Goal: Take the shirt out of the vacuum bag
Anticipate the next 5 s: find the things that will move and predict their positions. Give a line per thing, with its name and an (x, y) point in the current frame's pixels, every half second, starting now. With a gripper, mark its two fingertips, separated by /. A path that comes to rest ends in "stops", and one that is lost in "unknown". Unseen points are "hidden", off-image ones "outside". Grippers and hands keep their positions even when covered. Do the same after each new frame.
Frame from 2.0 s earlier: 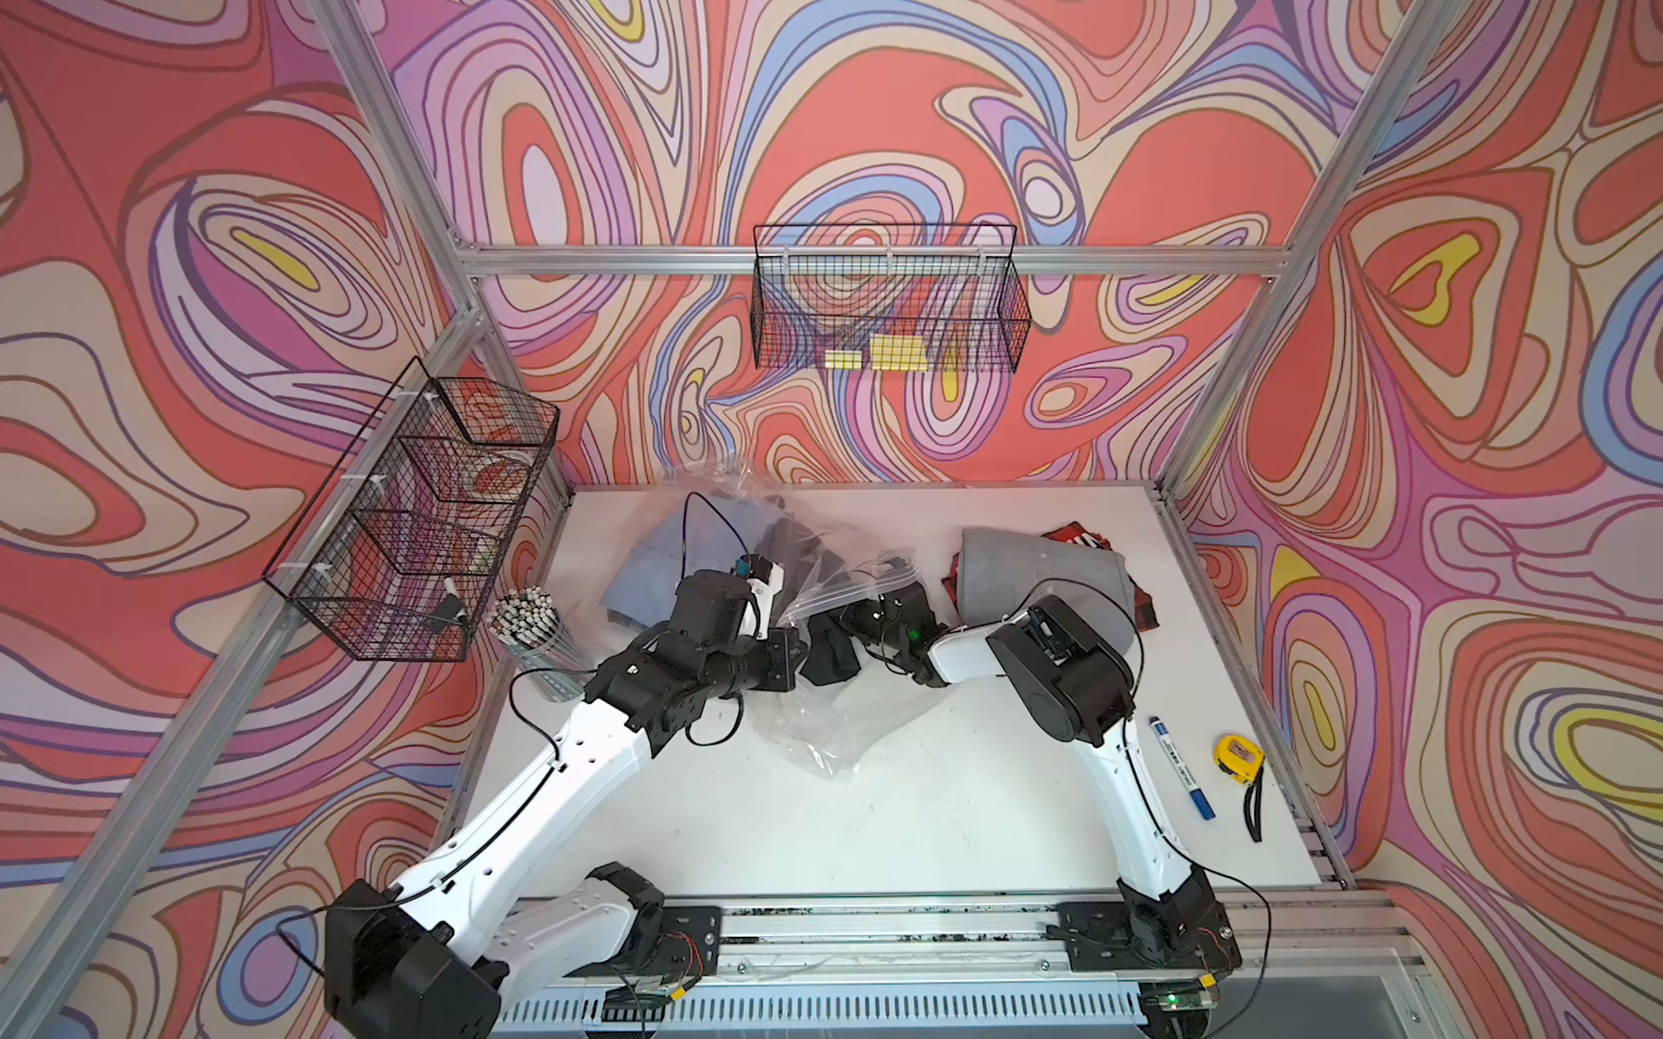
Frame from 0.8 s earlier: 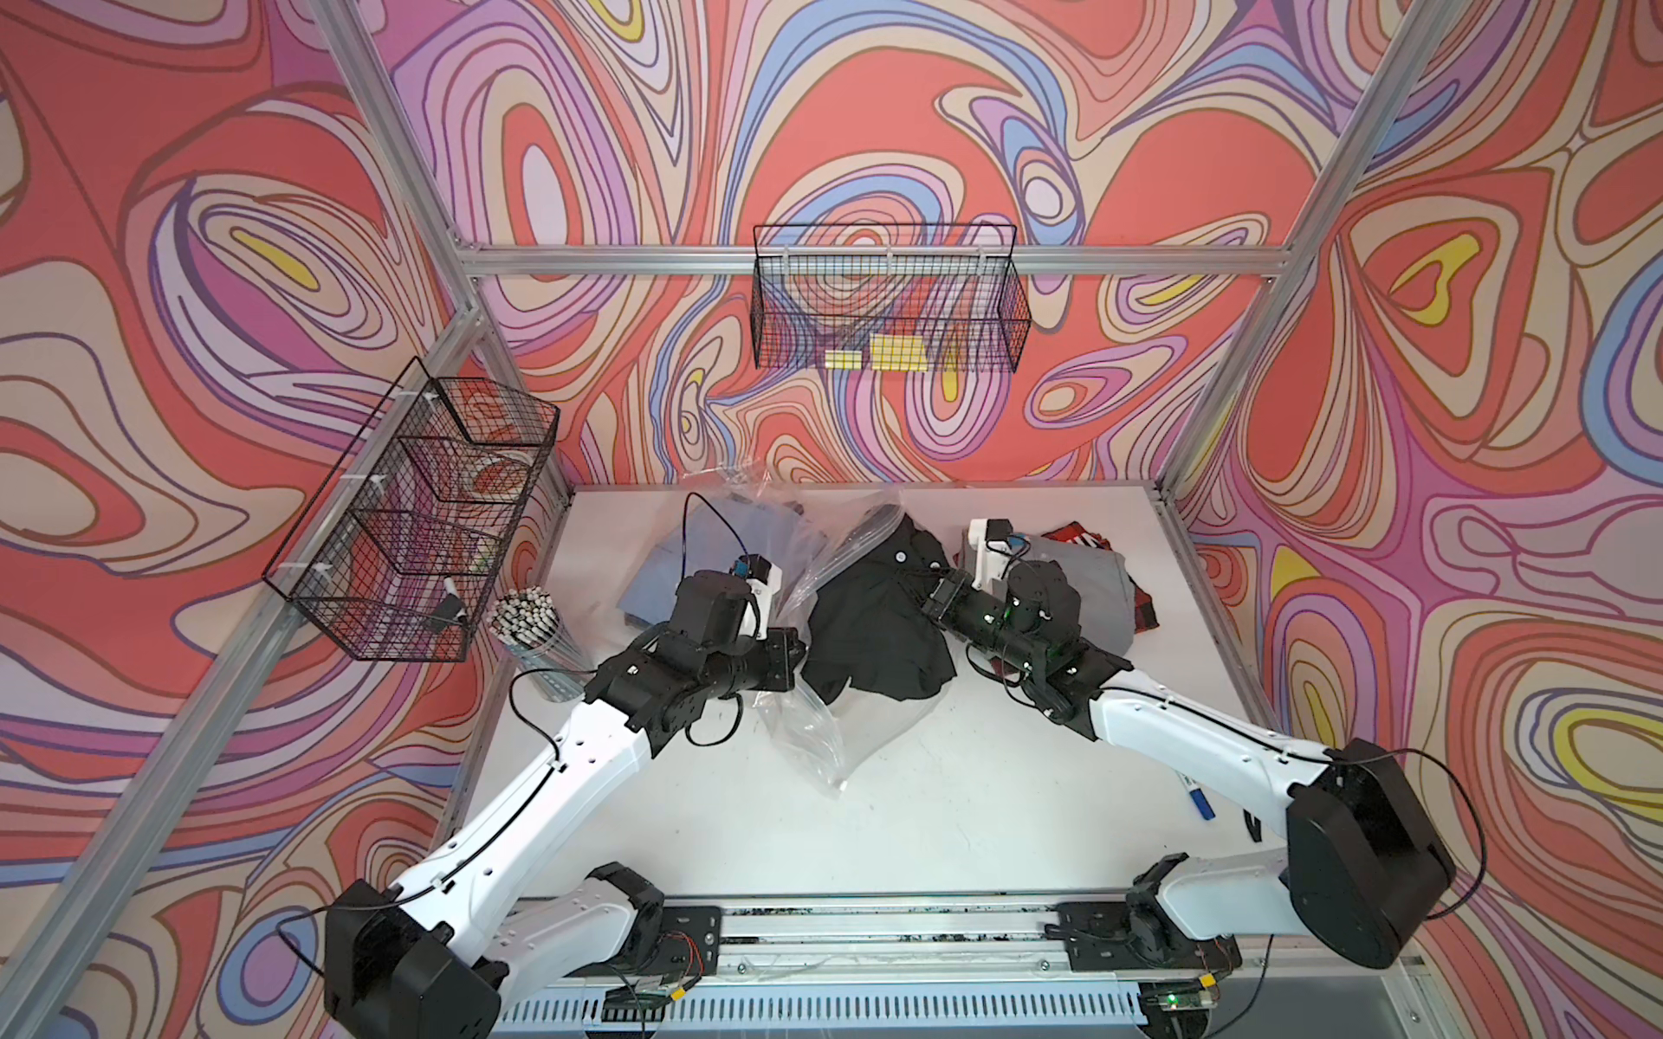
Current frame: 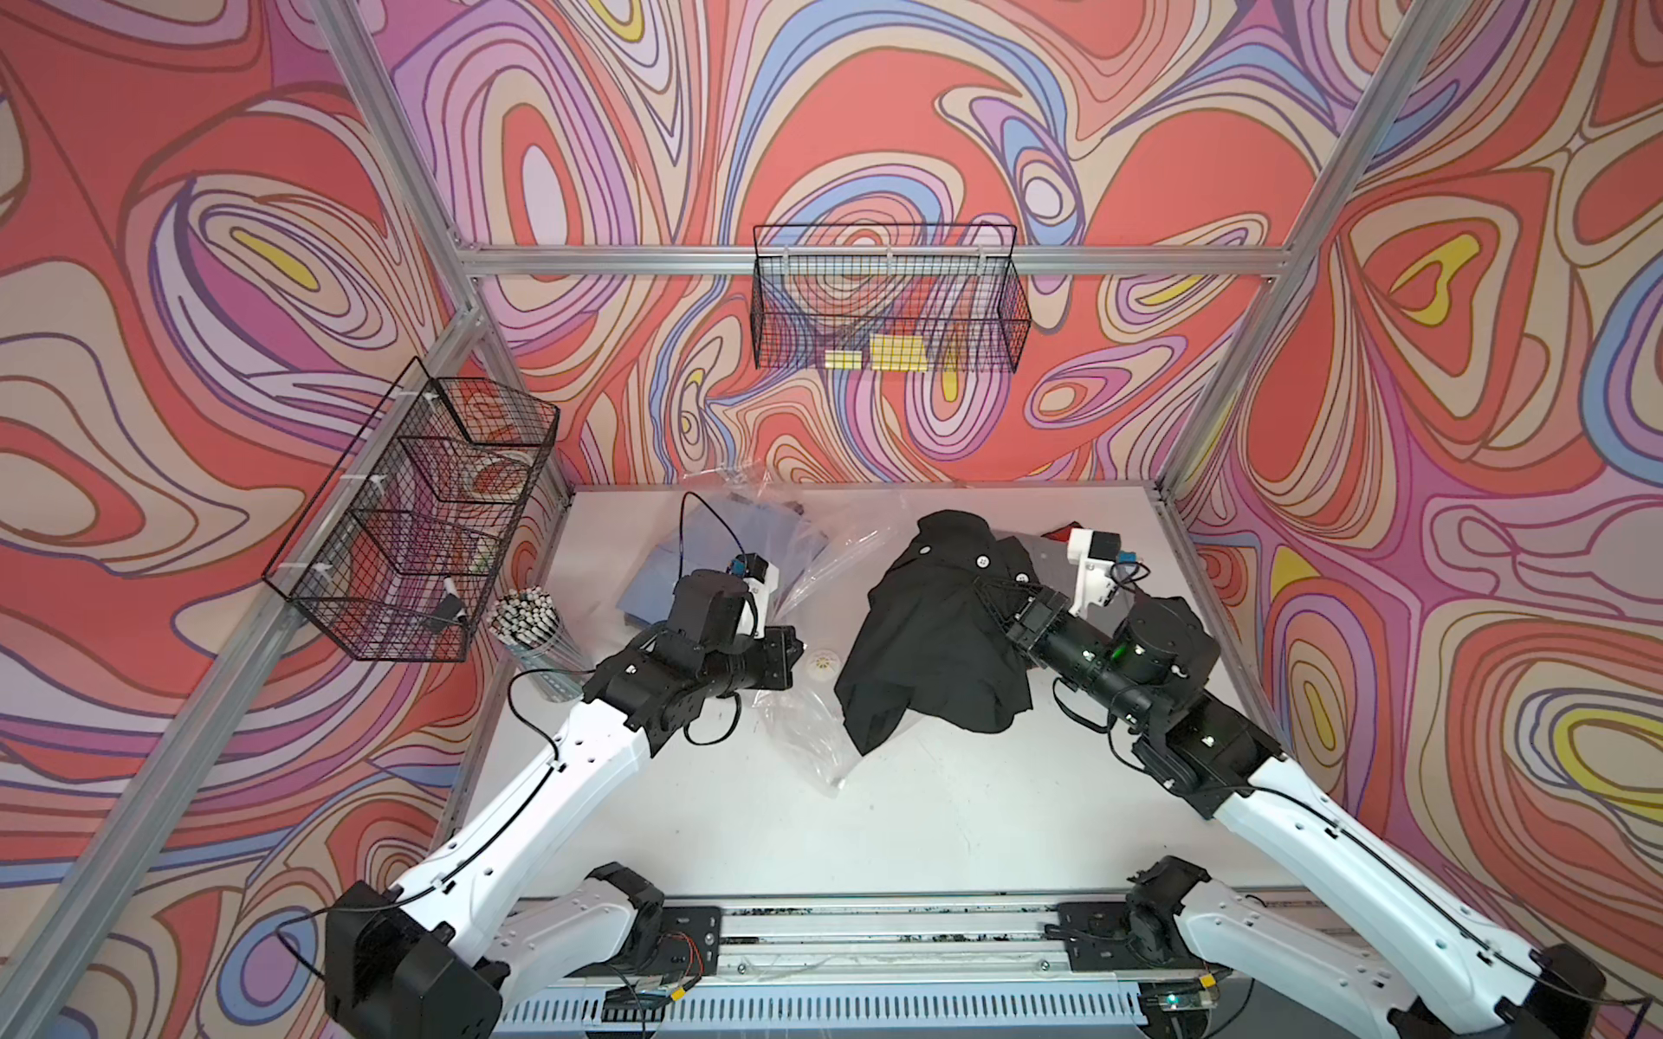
black shirt: (938, 629) (1047, 597) (1069, 537) (1063, 535) (1046, 521) (1037, 548) (1030, 578) (1028, 595) stops
robot's right gripper: (977, 578)/(978, 580) (1084, 551)/(1086, 553) (1109, 492)/(1112, 494) (1118, 494)/(1119, 498) (1093, 476)/(1094, 480) (1054, 579)/(1055, 582) (1053, 586)/(1059, 610) (1086, 540)/(1101, 589) (1057, 591)/(1077, 642) (1084, 595)/(1106, 654) (1071, 597)/(1097, 653)

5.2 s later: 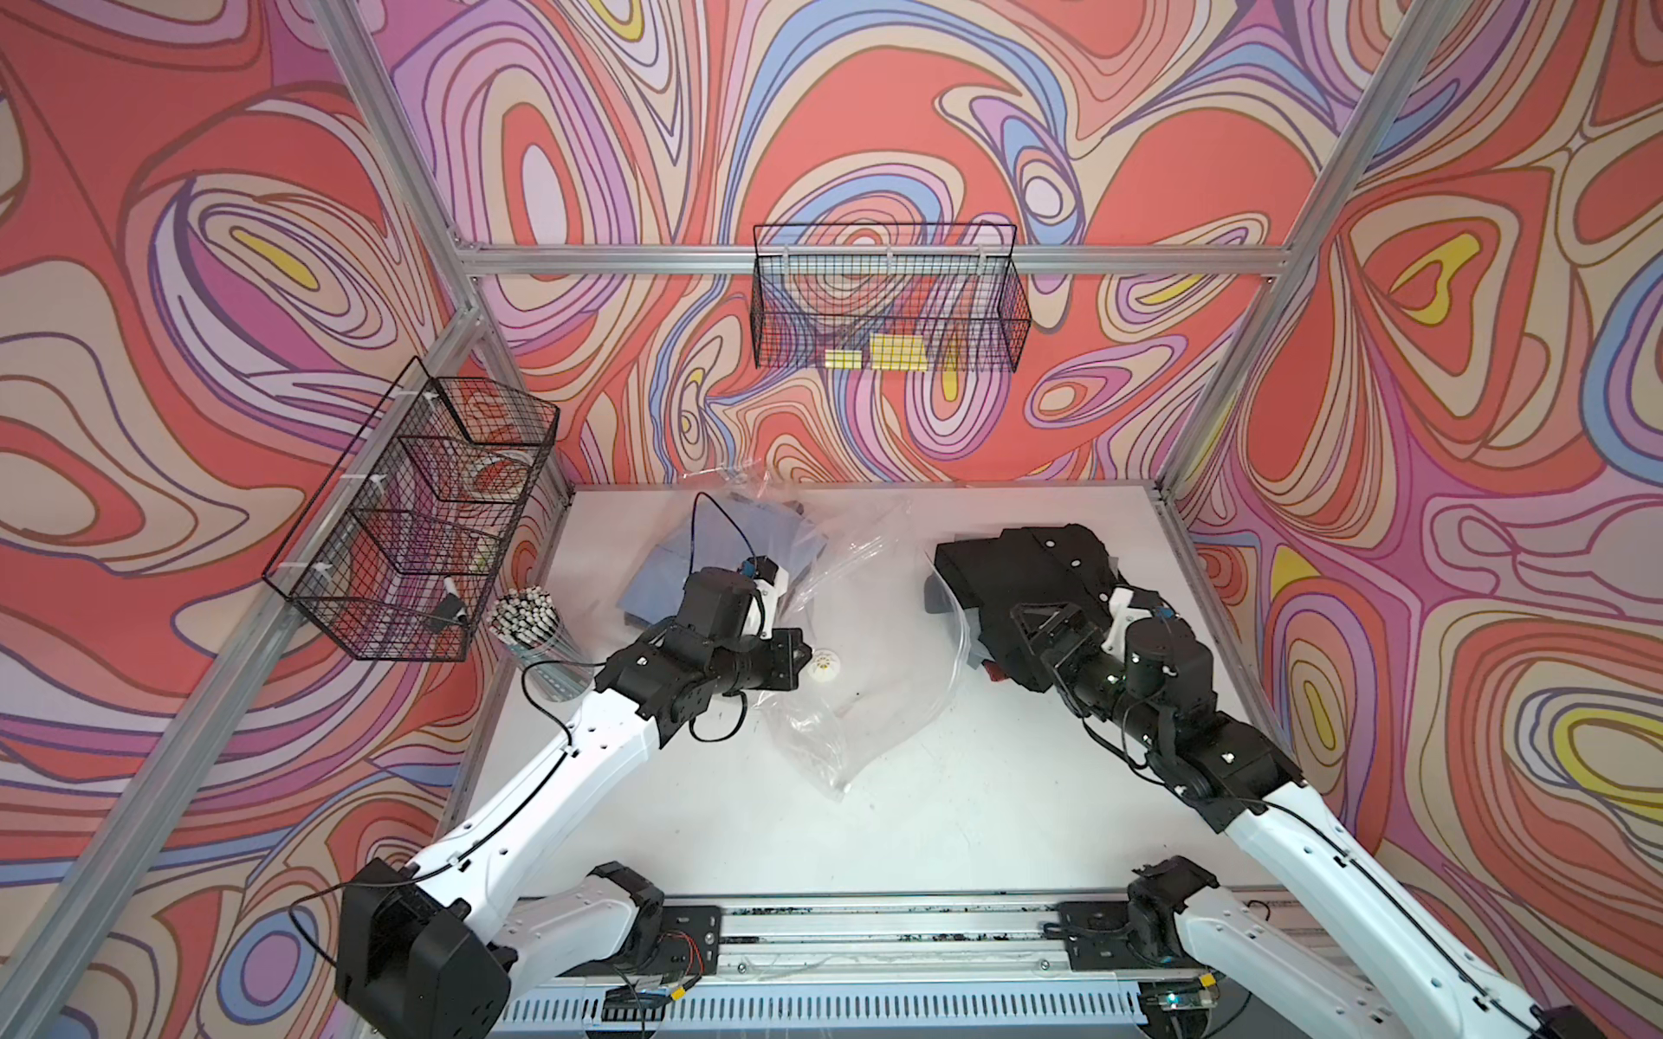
robot's right gripper: (1014, 609)/(1043, 654) (850, 628)/(892, 654) (786, 632)/(828, 655) (757, 612)/(796, 633) (830, 578)/(876, 602) (803, 656)/(851, 674) (792, 655)/(837, 674) (783, 608)/(818, 634) (748, 581)/(779, 608) (745, 577)/(774, 606) (746, 593)/(774, 623)

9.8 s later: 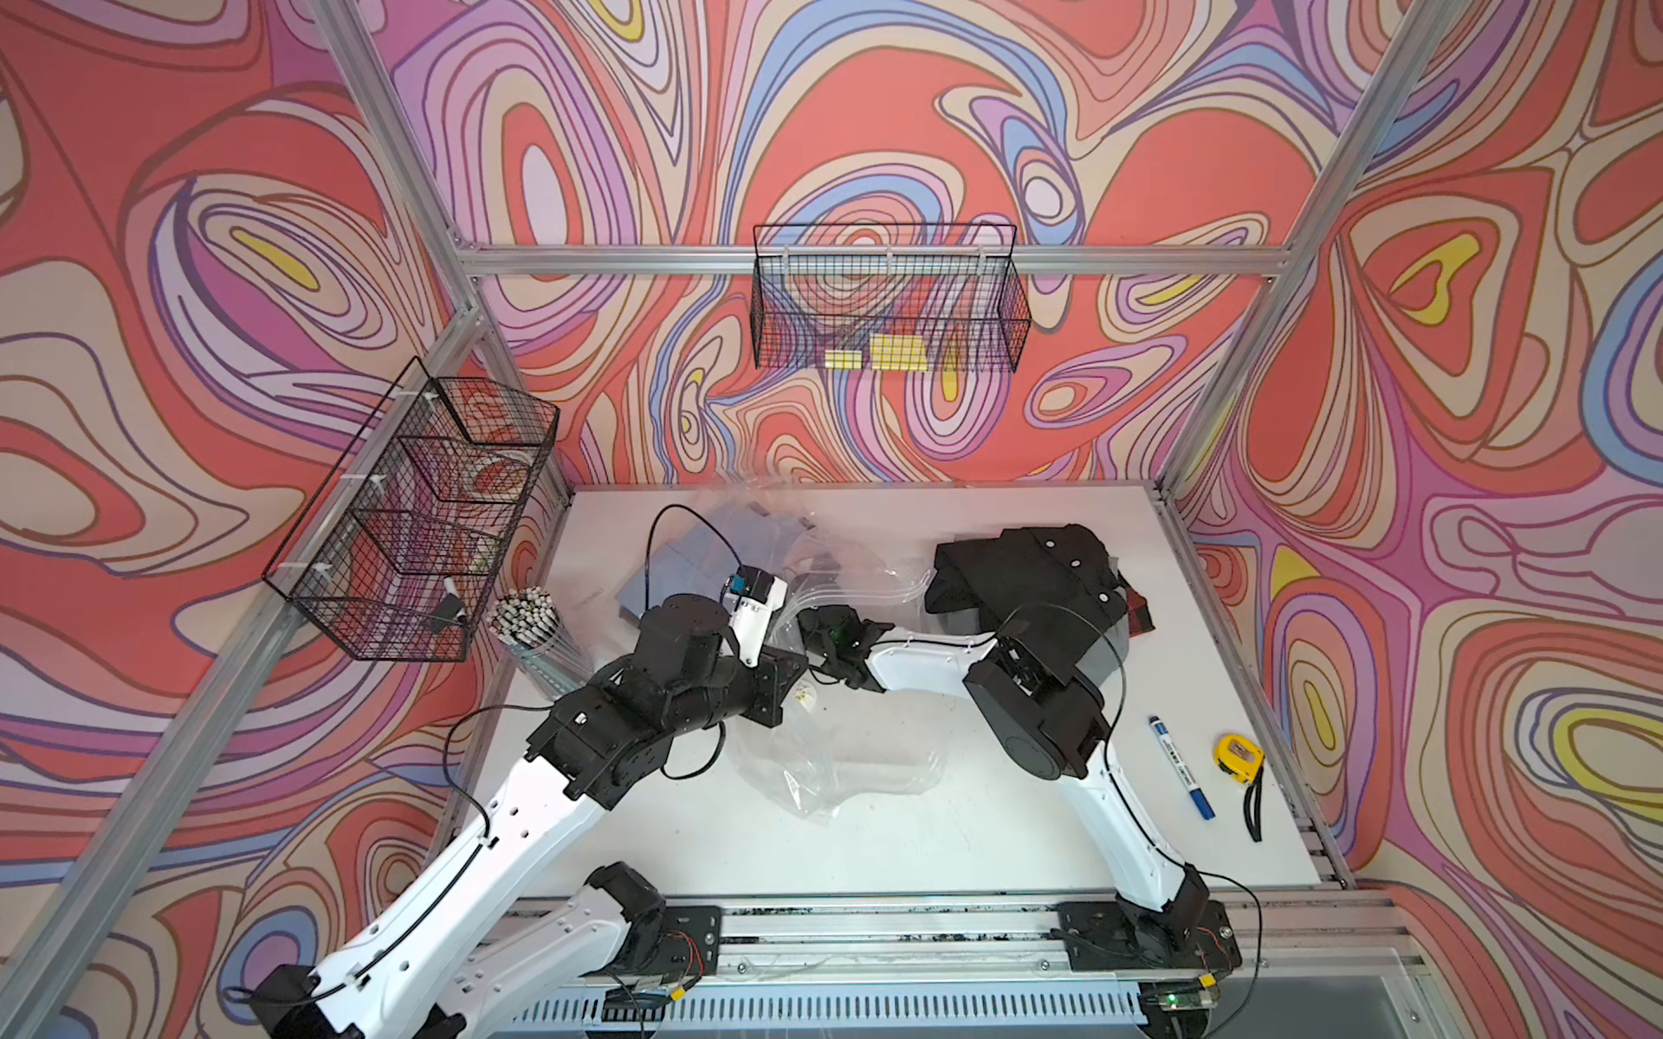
light blue shirt: (717, 571) (715, 571) (710, 571) (711, 574) (727, 584) (743, 593) (764, 603) stops
dark red plaid shirt: (764, 587) (759, 584) (754, 584) (756, 587) (769, 597) (780, 608) (790, 619) stops
robot's right gripper: (734, 588)/(764, 619) (733, 581)/(760, 610) (741, 589)/(754, 601) (749, 596)/(751, 597) (762, 600)/(764, 601) (779, 617)/(780, 619) (801, 638)/(803, 640) (783, 628)/(801, 642) (777, 628)/(785, 635) (779, 615)/(781, 616) (777, 606)/(778, 608)

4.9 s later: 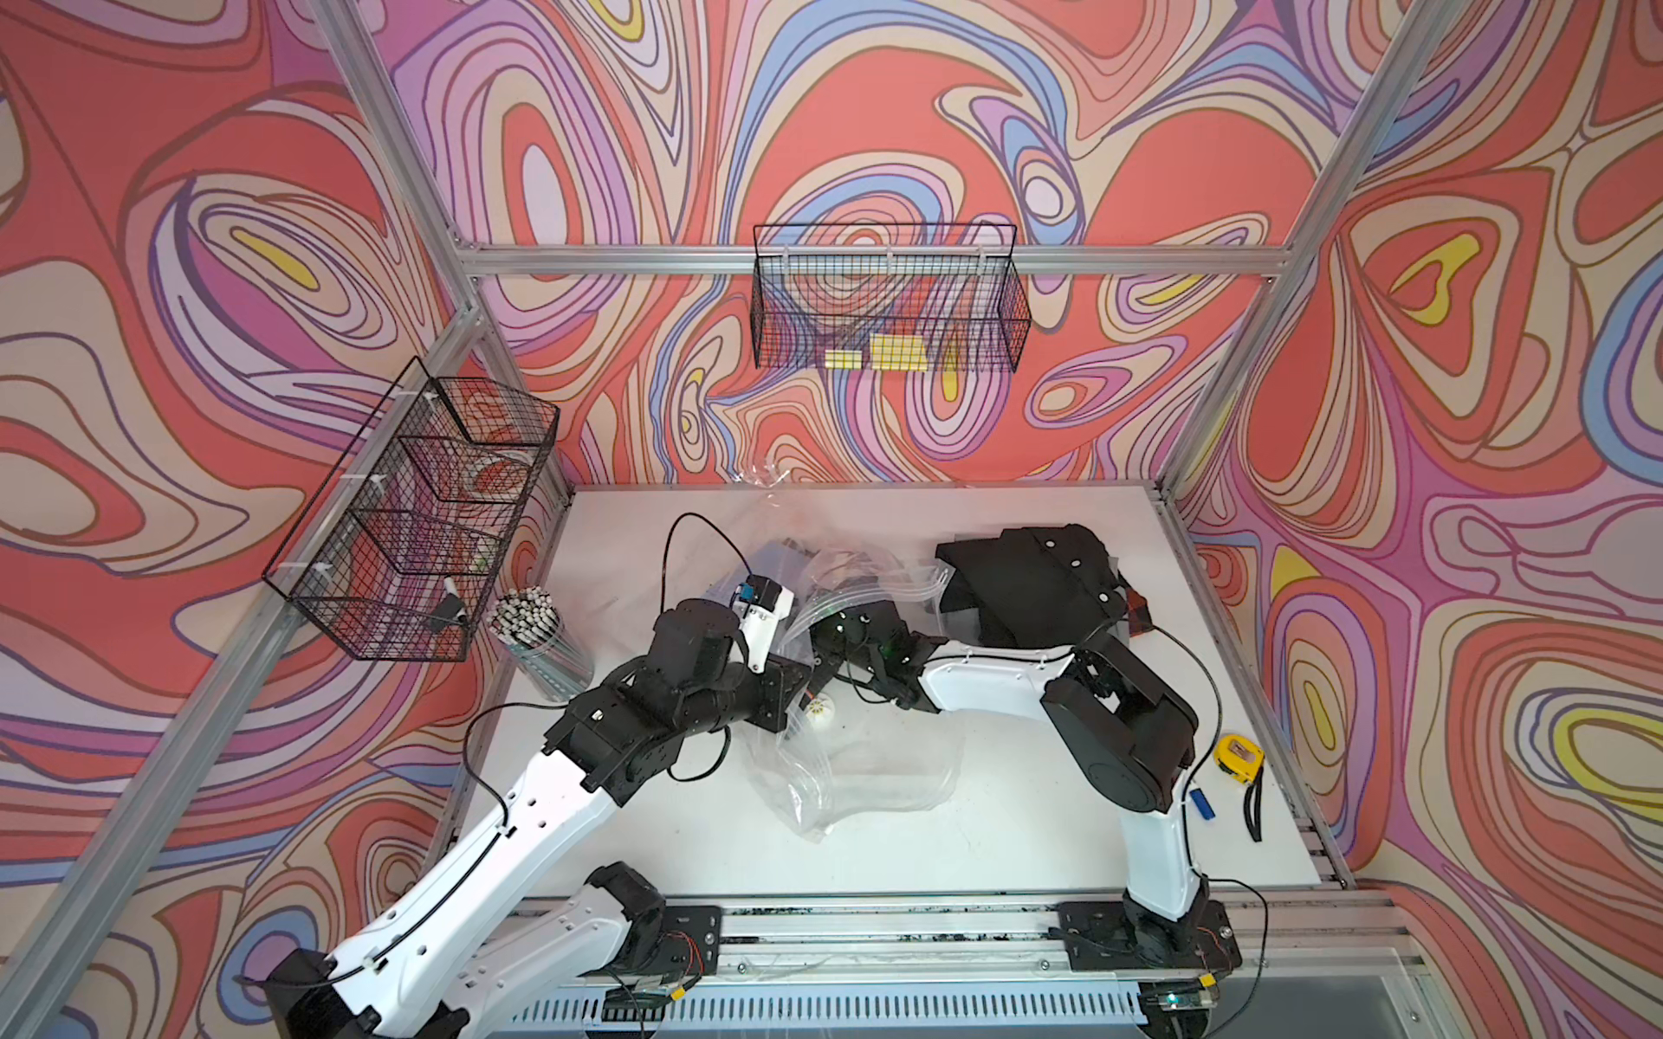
light blue shirt: (774, 608) (774, 608) (773, 606) (781, 621) (808, 657) (849, 683) (912, 669) (1007, 599) (1117, 507) (1024, 490) (1008, 563)
robot's right gripper: (777, 604)/(779, 606) (766, 612)/(786, 628) (776, 606)/(777, 607) (789, 602)/(791, 603) (816, 635)/(818, 637) (838, 646)/(841, 647) (925, 619)/(927, 620) (1052, 542)/(1055, 544) (1107, 457)/(1111, 459) (1041, 446)/(1044, 448) (1034, 528)/(1037, 530)

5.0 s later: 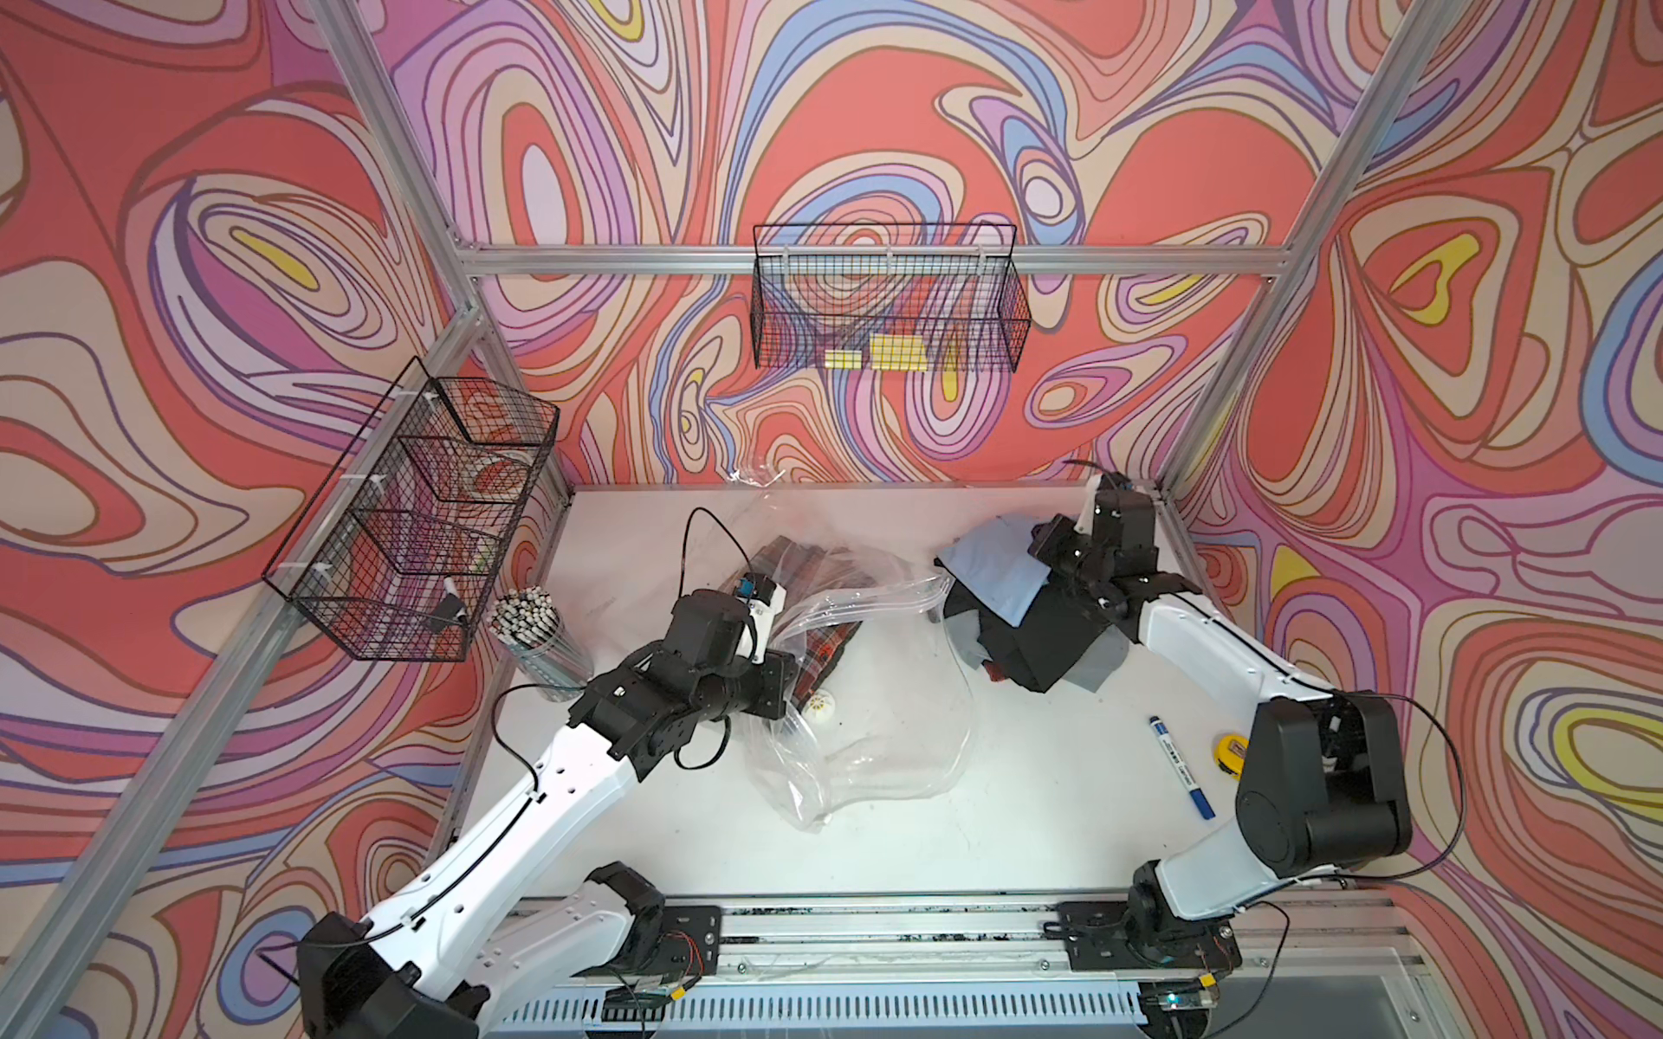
robot's right gripper: (1034, 528)/(1037, 530) (1020, 590)/(1040, 604) (1038, 551)/(1071, 581) (1036, 607)/(1058, 637) (842, 680)/(883, 693) (798, 658)/(842, 671) (790, 685)/(838, 697) (807, 644)/(846, 664) (796, 617)/(833, 639) stops

